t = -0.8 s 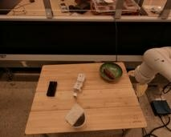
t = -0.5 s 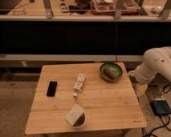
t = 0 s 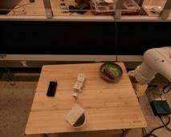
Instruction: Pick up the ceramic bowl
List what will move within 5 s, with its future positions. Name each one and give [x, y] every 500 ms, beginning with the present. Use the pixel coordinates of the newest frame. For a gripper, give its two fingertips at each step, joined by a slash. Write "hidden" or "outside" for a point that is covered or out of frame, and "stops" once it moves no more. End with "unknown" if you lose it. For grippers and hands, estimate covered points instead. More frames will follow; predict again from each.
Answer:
brown wrapped snack bar: [109, 74] [109, 74] [109, 74] [109, 74] [109, 74] [109, 74] [109, 74] [109, 74] [109, 74] [109, 74] [113, 72]
robot's right gripper: [137, 93]/[128, 75] [137, 93]/[128, 75] [137, 93]/[128, 75] [134, 88]/[127, 70] [128, 83]/[125, 65] [123, 82]/[121, 67] [120, 81]/[118, 71] [118, 80]/[117, 71] [117, 81]/[115, 72] [116, 82]/[114, 74] [114, 78]/[114, 77]

